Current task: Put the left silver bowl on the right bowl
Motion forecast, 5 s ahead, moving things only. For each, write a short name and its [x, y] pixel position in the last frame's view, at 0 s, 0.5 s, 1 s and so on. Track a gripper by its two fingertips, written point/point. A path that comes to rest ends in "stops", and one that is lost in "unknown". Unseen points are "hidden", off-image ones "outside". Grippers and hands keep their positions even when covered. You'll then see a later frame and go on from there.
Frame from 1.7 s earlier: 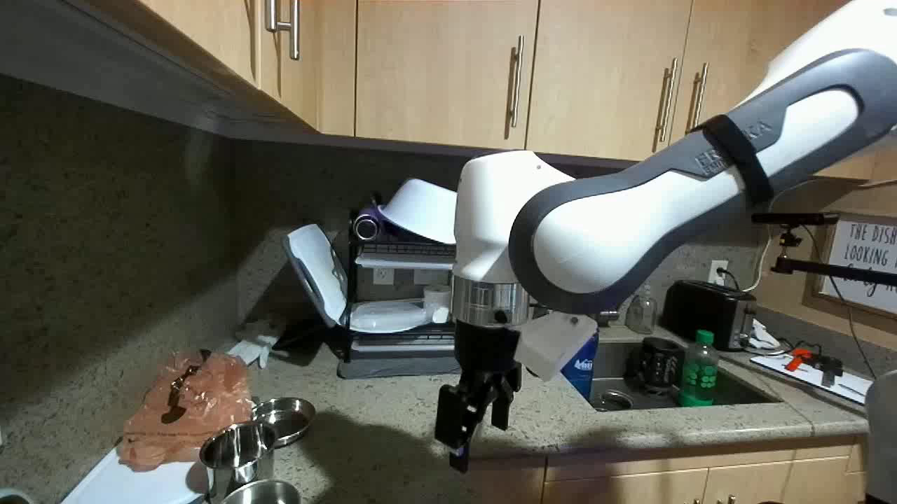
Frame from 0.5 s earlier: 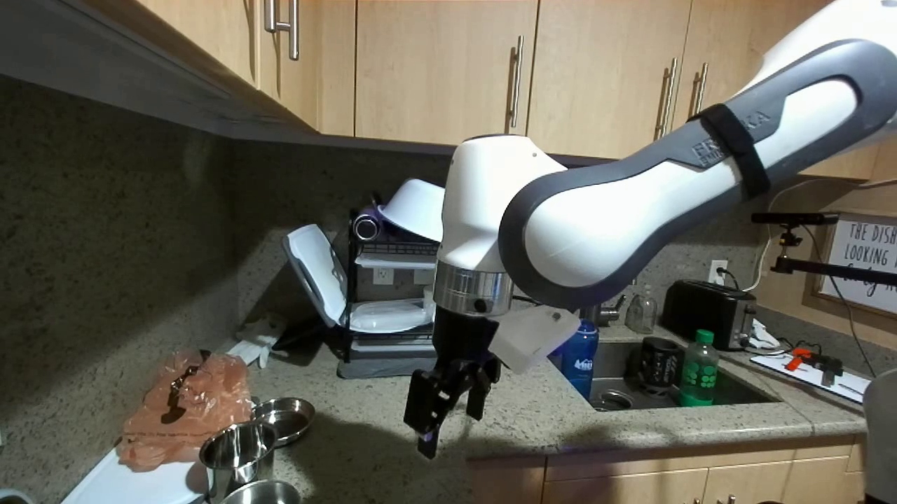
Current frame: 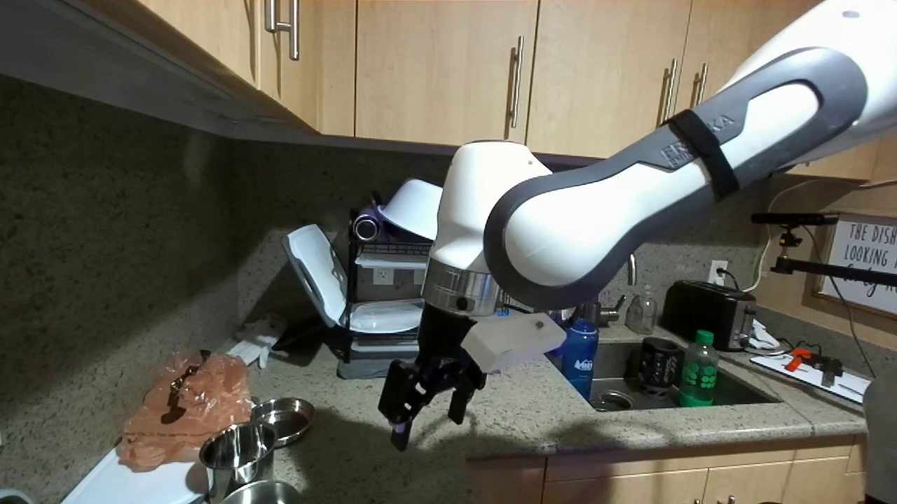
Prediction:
gripper: [451, 418]/[400, 442] [410, 420]/[351, 437] [395, 420]/[334, 436] [388, 404]/[328, 415] [377, 376]/[320, 394] [337, 391]/[271, 412] [316, 404]/[245, 428] [339, 417]/[275, 446] [348, 401]/[294, 430] [343, 387]/[293, 415] [339, 429]/[288, 467]

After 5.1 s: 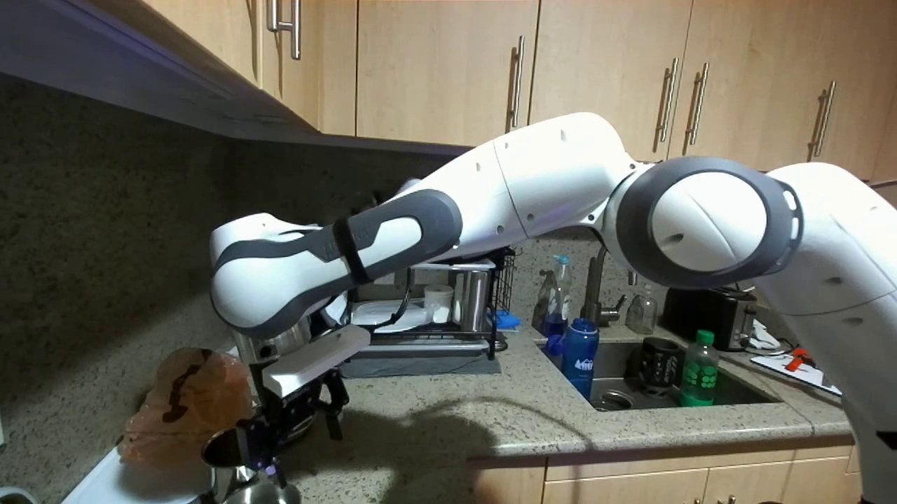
small silver bowl: [262, 501] [262, 501] [262, 501] [261, 501] [255, 500] [249, 500] [249, 500] [246, 498] [227, 491] [209, 484] [198, 458]
gripper: [335, 439]/[284, 481] [324, 465]/outside [319, 483]/outside [293, 481]/[282, 491] [288, 477]/[274, 488] [301, 461]/[257, 497] [306, 463]/outside [299, 482]/outside [281, 489]/[277, 492] [261, 467]/[257, 470] [235, 431]/[230, 434]

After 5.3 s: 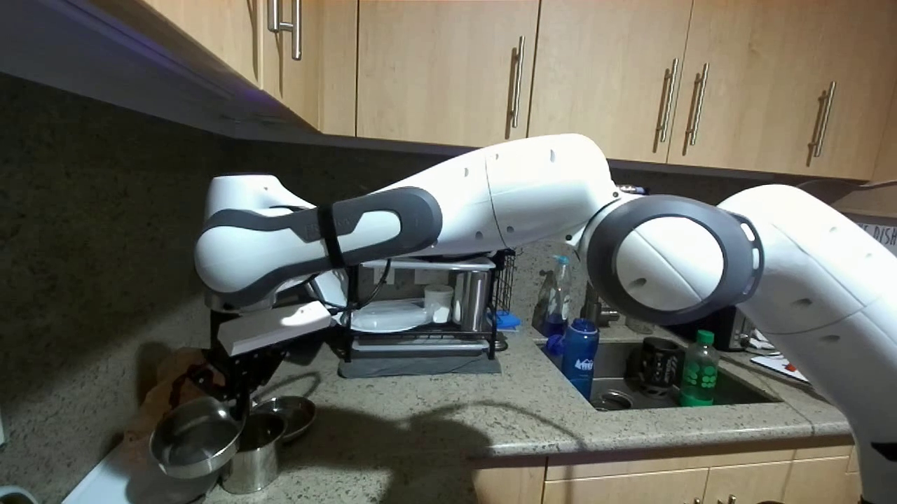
small silver bowl: [196, 437] [225, 408] [253, 391] [285, 393] [304, 394] [309, 396] [306, 396] [304, 389] [304, 391] [295, 393] [287, 401]
gripper: [241, 414]/[237, 416] [266, 392]/[262, 393] [290, 381]/[287, 381] [321, 391]/[318, 391] [342, 393]/[339, 393] [344, 395]/[341, 394] [341, 396]/[338, 396] [339, 384]/[336, 383] [339, 391]/[337, 390] [330, 390]/[327, 390] [321, 397]/[318, 397]

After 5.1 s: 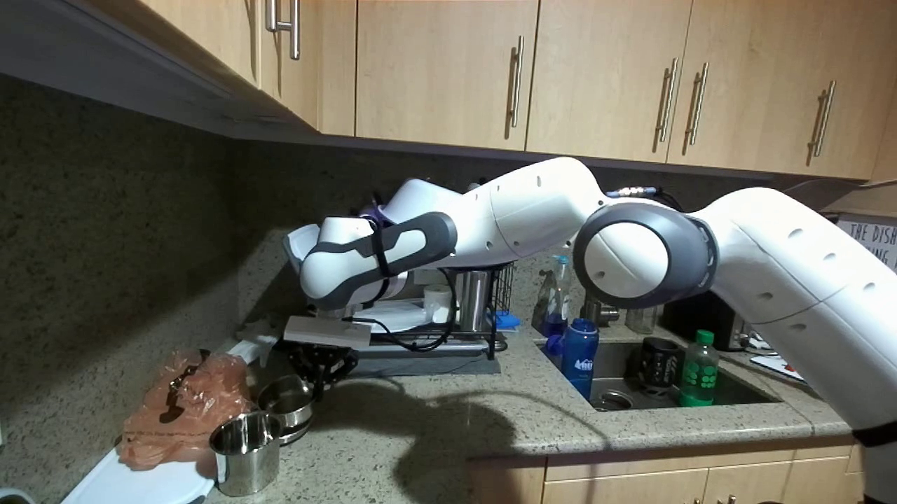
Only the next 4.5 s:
small silver bowl: [286, 402] [289, 407] [293, 412] [297, 418] [313, 424] [332, 435] stops
wide shallow silver bowl: [279, 423] [283, 424] [287, 426] [292, 427] [307, 433] [325, 446] stops
gripper: [320, 398]/[317, 398] [315, 409]/[312, 408] [318, 408]/[315, 408] [328, 417]/[326, 417] [344, 421]/[341, 421] [367, 431]/[364, 431] [373, 435]/[367, 435] [394, 442]/[360, 445] [404, 417]/[356, 417] [442, 402]/[389, 407]

